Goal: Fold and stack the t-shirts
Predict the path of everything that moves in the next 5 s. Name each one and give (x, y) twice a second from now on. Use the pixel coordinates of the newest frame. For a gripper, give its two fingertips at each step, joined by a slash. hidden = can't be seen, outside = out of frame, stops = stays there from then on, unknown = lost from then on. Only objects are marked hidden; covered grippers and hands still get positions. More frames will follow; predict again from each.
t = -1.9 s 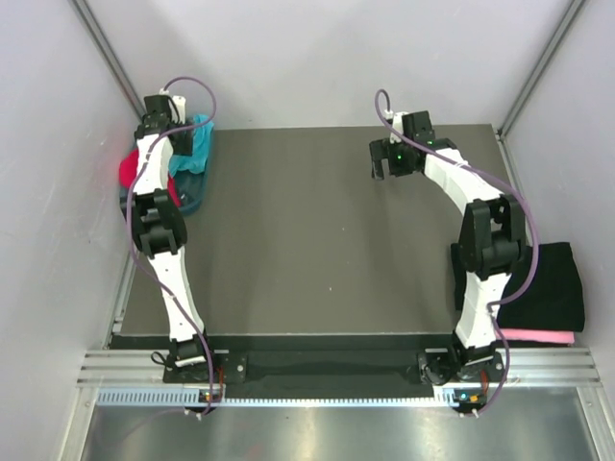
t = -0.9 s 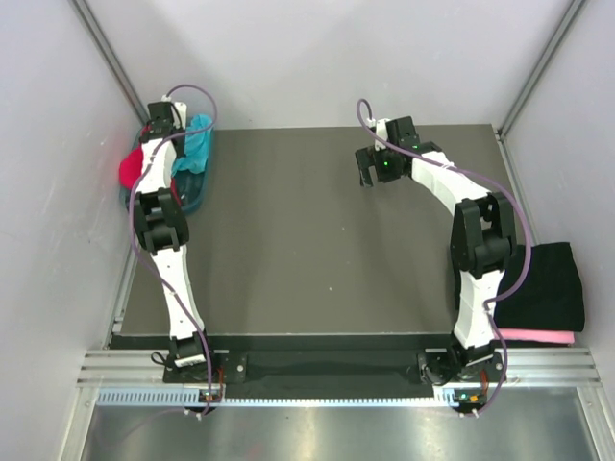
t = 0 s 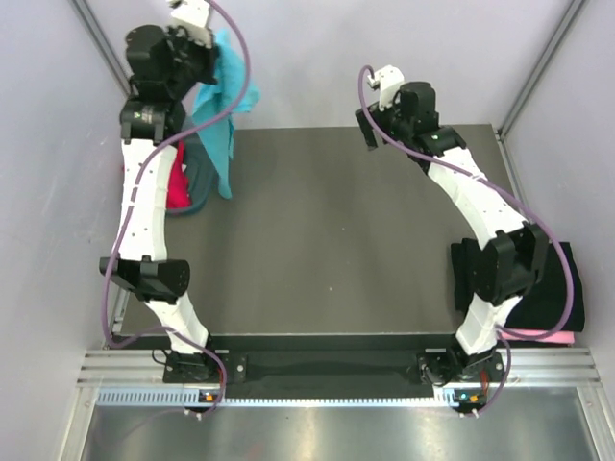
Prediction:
turquoise t-shirt: (225, 106) (320, 159) (344, 211) (344, 212) (344, 212) (346, 201) (386, 183) (384, 193) (377, 192) (353, 198) (358, 235)
robot's left gripper: (220, 47)/(220, 47) (304, 89)/(307, 91) (261, 129)/(276, 131) (233, 176)/(248, 176) (223, 179)/(237, 177) (228, 180)/(241, 179) (308, 205)/(320, 213) (330, 208)/(343, 217) (321, 202)/(321, 202) (272, 172)/(272, 172) (297, 172)/(302, 183)
robot's right gripper: (366, 132)/(397, 115) (399, 156)/(433, 129) (379, 201)/(393, 173) (349, 237)/(351, 218) (353, 225)/(353, 224) (352, 160)/(352, 160) (406, 134)/(406, 134) (408, 147)/(408, 147) (414, 141)/(414, 141) (446, 151)/(446, 151) (412, 166)/(412, 166)

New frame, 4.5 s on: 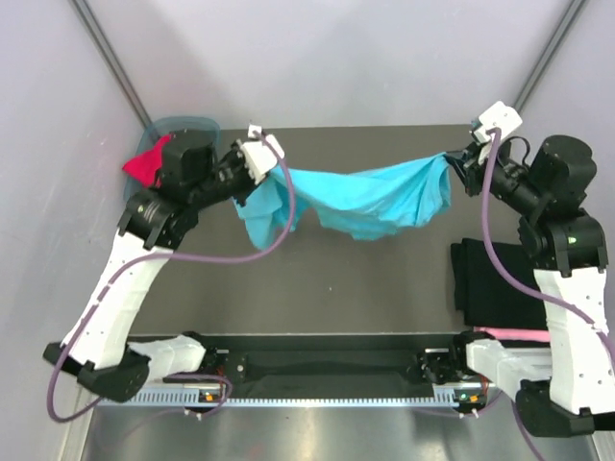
turquoise t-shirt: (351, 199) (358, 235) (360, 234) stops
robot's left gripper: (272, 172)/(272, 172) (297, 172)/(302, 183) (294, 202)/(300, 213) (303, 251)/(310, 259) (290, 265)/(297, 273) (293, 265)/(298, 272) (295, 262)/(299, 268) (297, 264)/(300, 269) (296, 268)/(298, 272) (290, 257)/(290, 257) (273, 181)/(273, 181)
robot's right gripper: (446, 152)/(446, 152) (412, 166)/(412, 166) (413, 165)/(413, 165) (412, 169)/(412, 169) (410, 172)/(410, 172) (410, 174)/(410, 174) (409, 173)/(409, 173) (409, 172)/(409, 172) (409, 171)/(409, 171) (410, 167)/(410, 167) (414, 168)/(418, 166)

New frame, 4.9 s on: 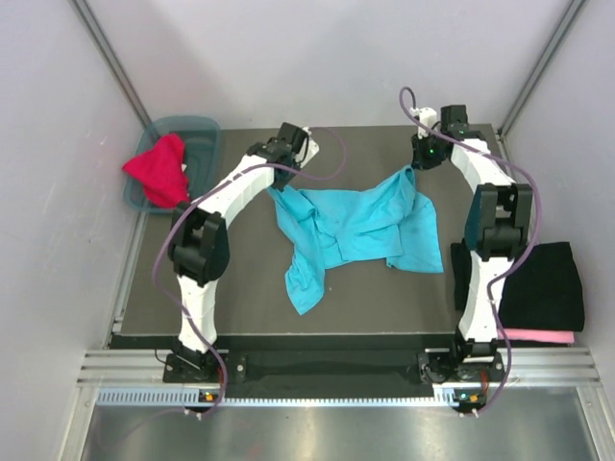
turquoise t-shirt: (357, 230) (357, 229) (357, 229) (357, 229) (356, 229) (356, 229) (356, 229) (354, 228) (350, 226) (344, 224) (348, 206)
robot's left gripper: (272, 184)/(272, 184) (275, 169)/(275, 169) (273, 170)/(273, 170) (269, 178)/(269, 178) (270, 180)/(270, 180) (270, 180)/(270, 180) (269, 180)/(269, 180) (269, 180)/(269, 180) (269, 179)/(269, 179) (261, 174)/(261, 174) (258, 157)/(258, 157)
robot's right gripper: (413, 167)/(415, 166) (439, 178)/(445, 170) (401, 234)/(401, 227) (409, 252)/(403, 244) (405, 249)/(399, 241) (405, 253)/(399, 246) (405, 258)/(398, 250) (401, 255)/(398, 251) (399, 243)/(399, 243) (398, 204)/(398, 204) (394, 181)/(394, 181)

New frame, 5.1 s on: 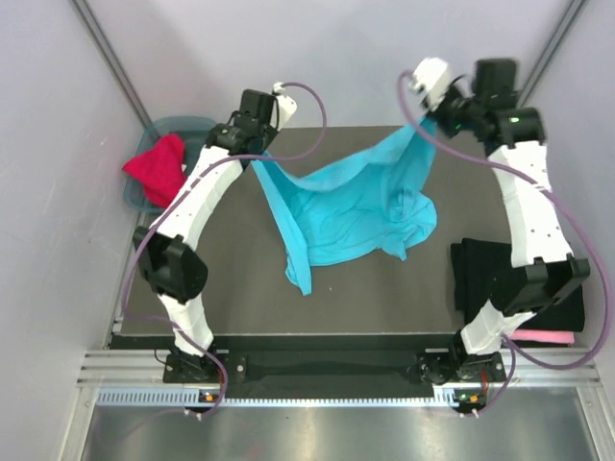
turquoise t-shirt: (351, 200) (363, 156) (384, 178) (356, 237) (352, 253) (350, 241) (350, 217) (349, 217) (347, 216) (347, 217) (347, 222)
robot's left gripper: (250, 143)/(250, 143) (208, 90)/(208, 90) (135, 90)/(135, 90) (159, 99)/(159, 99) (245, 156)/(245, 156) (261, 152)/(261, 152) (255, 138)/(255, 138) (261, 143)/(261, 143) (255, 146)/(255, 146) (248, 140)/(248, 140) (249, 149)/(249, 149)
robot's right gripper: (428, 119)/(428, 119) (505, 67)/(505, 67) outside (551, 75)/(551, 75) (441, 131)/(441, 131) (420, 131)/(420, 131) (421, 117)/(421, 117) (417, 139)/(417, 139) (424, 140)/(424, 140) (427, 153)/(427, 153) (434, 159)/(434, 159)

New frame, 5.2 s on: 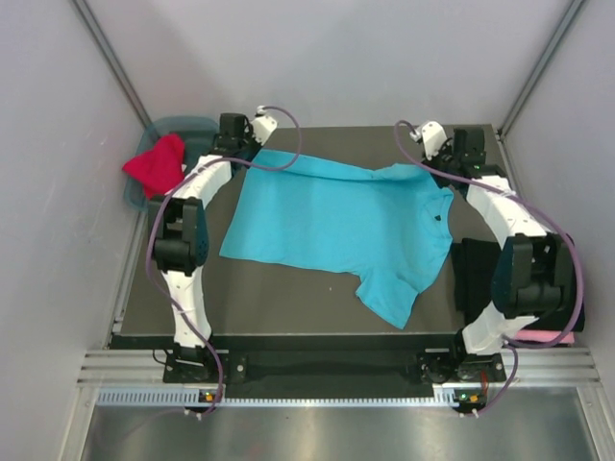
robot's left gripper: (248, 153)/(248, 153) (247, 164)/(247, 164) (244, 184)/(244, 184) (236, 176)/(245, 183) (255, 194)/(256, 195) (256, 196)/(256, 196) (256, 198)/(256, 198) (256, 196)/(257, 196) (260, 180)/(261, 180) (259, 174)/(261, 175) (252, 157)/(255, 158)
robot's right gripper: (435, 172)/(435, 172) (437, 189)/(437, 189) (434, 207)/(434, 207) (420, 206)/(427, 201) (405, 198)/(409, 195) (392, 200)/(395, 197) (369, 227)/(371, 224) (389, 211)/(391, 208) (426, 187)/(429, 186) (432, 190)/(436, 188) (434, 169)/(439, 166)

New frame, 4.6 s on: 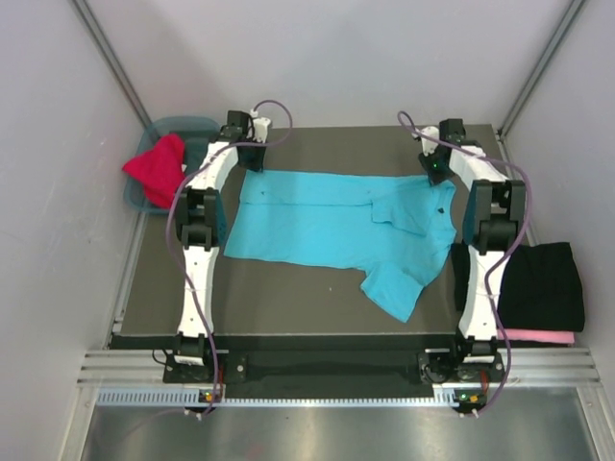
turquoise t-shirt: (351, 229) (357, 221) (358, 219) (358, 219) (357, 218) (346, 210) (339, 203) (336, 198) stops
robot's left gripper: (258, 171)/(261, 172) (249, 154)/(252, 155) (246, 164)/(256, 167) (250, 175)/(261, 178) (255, 173)/(257, 174) (247, 161)/(247, 161) (240, 154)/(240, 154) (238, 151)/(240, 151) (226, 118)/(240, 123) (241, 172)/(256, 178) (241, 204)/(255, 208)
robot's right gripper: (433, 184)/(438, 182) (434, 167)/(439, 164) (435, 171)/(443, 167) (436, 171)/(444, 167) (436, 173)/(444, 168) (430, 163)/(438, 158) (426, 162)/(434, 157) (424, 154)/(432, 148) (438, 121)/(455, 109) (398, 256)/(398, 238) (390, 285)/(385, 269)

